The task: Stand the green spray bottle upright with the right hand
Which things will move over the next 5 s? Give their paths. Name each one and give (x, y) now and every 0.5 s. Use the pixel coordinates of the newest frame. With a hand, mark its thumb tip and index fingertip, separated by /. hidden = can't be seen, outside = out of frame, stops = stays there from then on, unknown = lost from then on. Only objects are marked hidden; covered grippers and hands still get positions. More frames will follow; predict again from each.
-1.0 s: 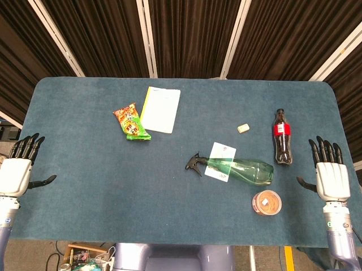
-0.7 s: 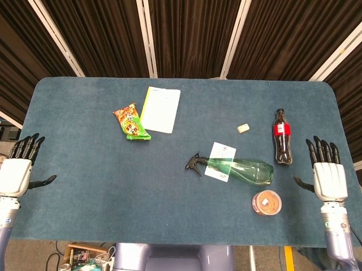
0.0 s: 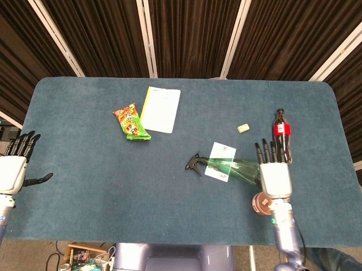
green spray bottle: (236, 169) (237, 165) (238, 165) (238, 164) (239, 164) (239, 159) (221, 151) (233, 146) (250, 148) (242, 161) (237, 164)
right robot hand: (255, 180)/(256, 143) (233, 177)/(232, 141) (231, 176)/(225, 148) (230, 175)/(225, 151) (231, 174)/(226, 151) (230, 171)/(225, 147) (215, 160)/(217, 138) (225, 151)/(228, 128) (241, 155)/(245, 130) (234, 167)/(242, 145) (229, 169)/(235, 147)

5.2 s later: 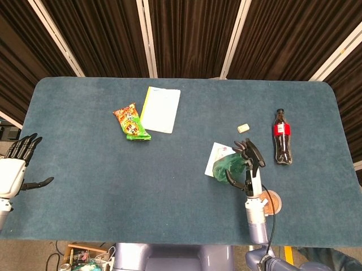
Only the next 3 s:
round clear jar with orange contents: (267, 203) (267, 203) (267, 203) (267, 203) (268, 212) (269, 217) (269, 217)
right robot hand: (227, 170)/(232, 148) (224, 173)/(230, 151) (222, 176)/(231, 153) (223, 181)/(237, 153) (235, 192)/(251, 157) (261, 189)/(275, 153) (290, 186)/(301, 150)

